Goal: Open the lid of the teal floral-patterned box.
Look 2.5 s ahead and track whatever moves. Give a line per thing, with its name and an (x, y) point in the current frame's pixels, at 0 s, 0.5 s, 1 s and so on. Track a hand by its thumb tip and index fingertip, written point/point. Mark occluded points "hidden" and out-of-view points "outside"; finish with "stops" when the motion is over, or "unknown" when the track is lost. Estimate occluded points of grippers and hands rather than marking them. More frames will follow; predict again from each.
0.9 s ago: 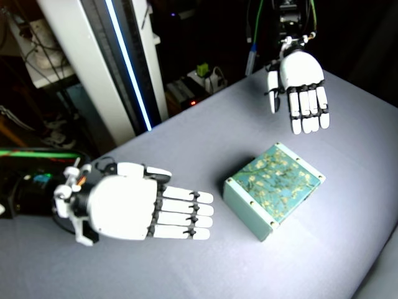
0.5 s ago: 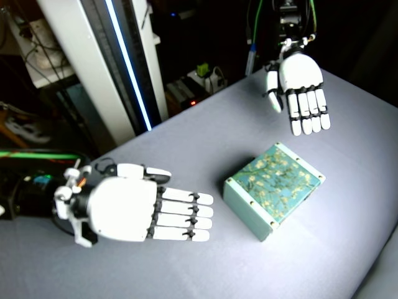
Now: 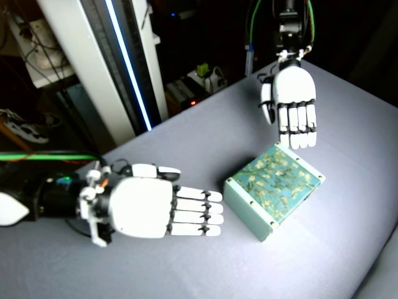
teal floral-patterned box: (273, 190) (272, 191) (272, 191) (278, 189) (283, 192) (288, 198)
left robot hand: (179, 173)/(221, 197) (187, 172)/(229, 199) (188, 171)/(230, 198) (192, 166)/(237, 194) (206, 167)/(257, 204) (232, 179)/(288, 224)
right robot hand: (271, 123)/(285, 148) (269, 128)/(284, 153) (272, 128)/(286, 153) (277, 126)/(299, 150) (283, 127)/(317, 148) (307, 139)/(349, 160)

